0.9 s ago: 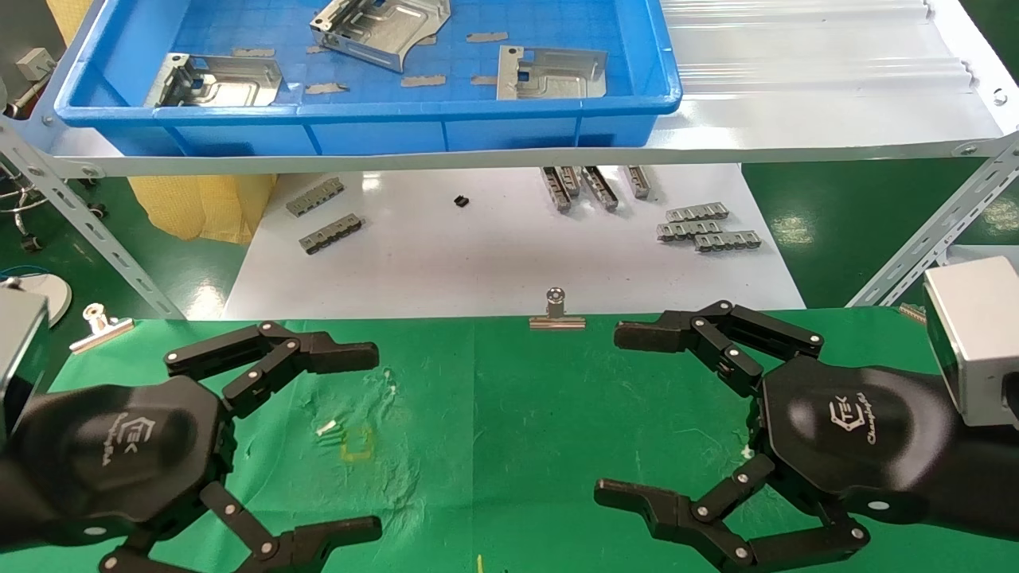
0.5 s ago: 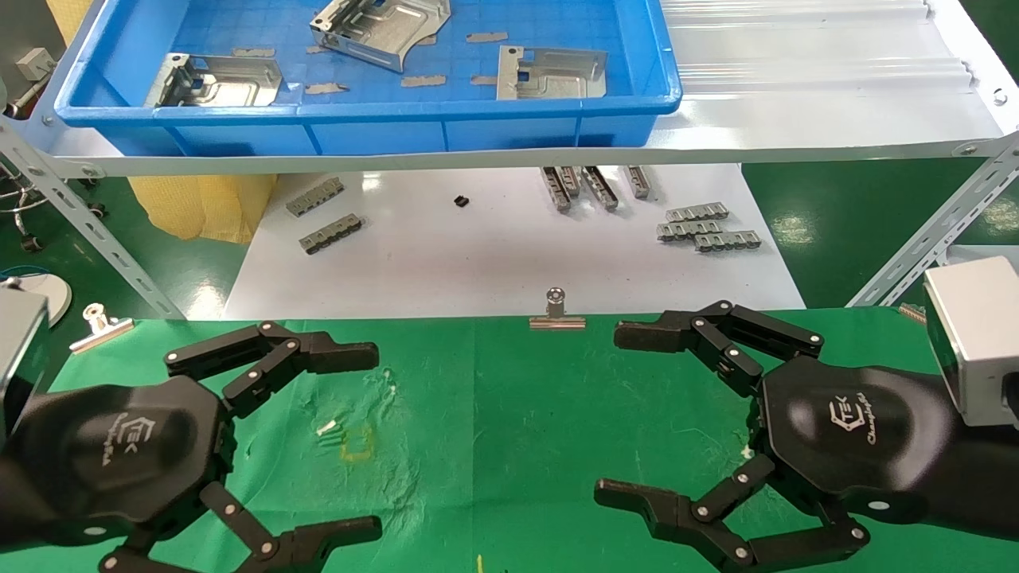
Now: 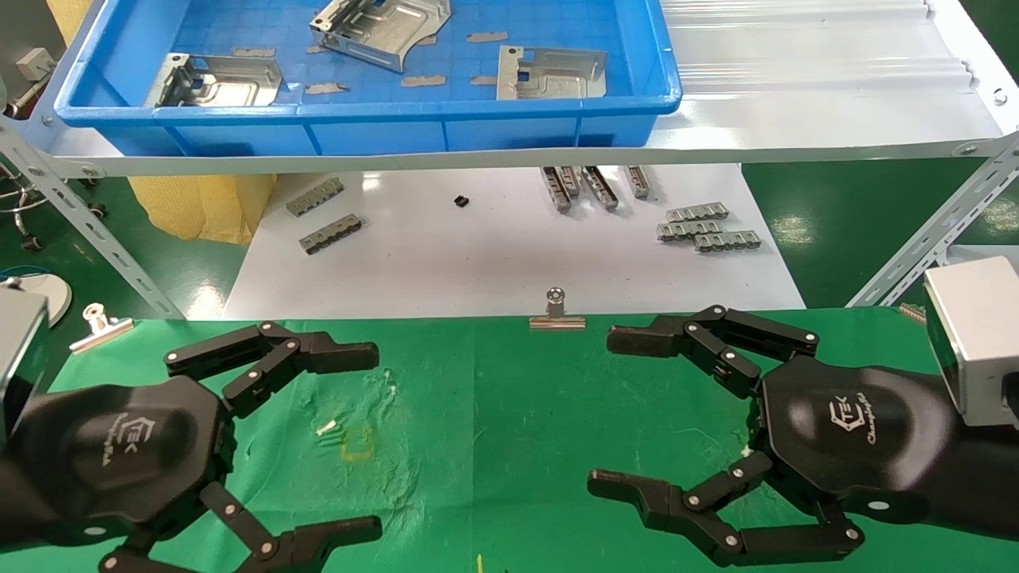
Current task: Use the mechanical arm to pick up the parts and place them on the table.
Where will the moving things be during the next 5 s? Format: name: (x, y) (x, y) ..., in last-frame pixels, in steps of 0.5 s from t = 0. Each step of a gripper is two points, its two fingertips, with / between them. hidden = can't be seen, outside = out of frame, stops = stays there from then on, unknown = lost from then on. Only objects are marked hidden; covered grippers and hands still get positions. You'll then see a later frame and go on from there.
silver metal plate with curved cutout: (382, 25) (382, 25) (382, 25) (382, 25) (382, 25) (382, 25) (382, 25) (382, 25) (392, 15) (397, 3) (380, 120)
robot's left gripper: (374, 510)/(373, 369) (374, 510)/(373, 369) (374, 510)/(373, 369) (374, 481)/(370, 345) (362, 133)/(320, 58) (363, 5)/outside (381, 12)/outside (375, 8)/outside outside outside outside
robot's right gripper: (653, 465)/(656, 353) (641, 444)/(645, 366) (633, 415)/(634, 388) (632, 405)/(633, 398) (632, 404)/(632, 398) (632, 404)/(632, 398) (632, 411)/(633, 392) (637, 435)/(641, 372) (650, 462)/(654, 355) (657, 471)/(660, 350) (657, 472)/(661, 350)

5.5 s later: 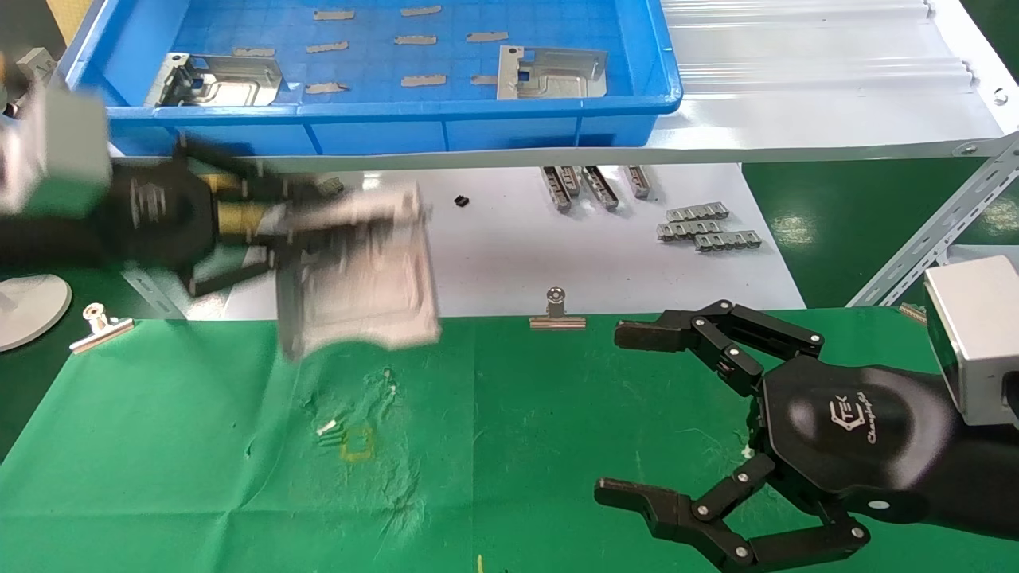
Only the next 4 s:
silver metal plate with curved cutout: (357, 269) (347, 423) (353, 431) stops
robot's left gripper: (356, 218)/(354, 204) (358, 372)/(359, 361) (363, 390)/(364, 376) (379, 377)/(375, 344) (379, 386)/(371, 326) (386, 383)/(372, 308) (386, 387)/(370, 304) (380, 425)/(368, 321) (375, 504)/(373, 366)

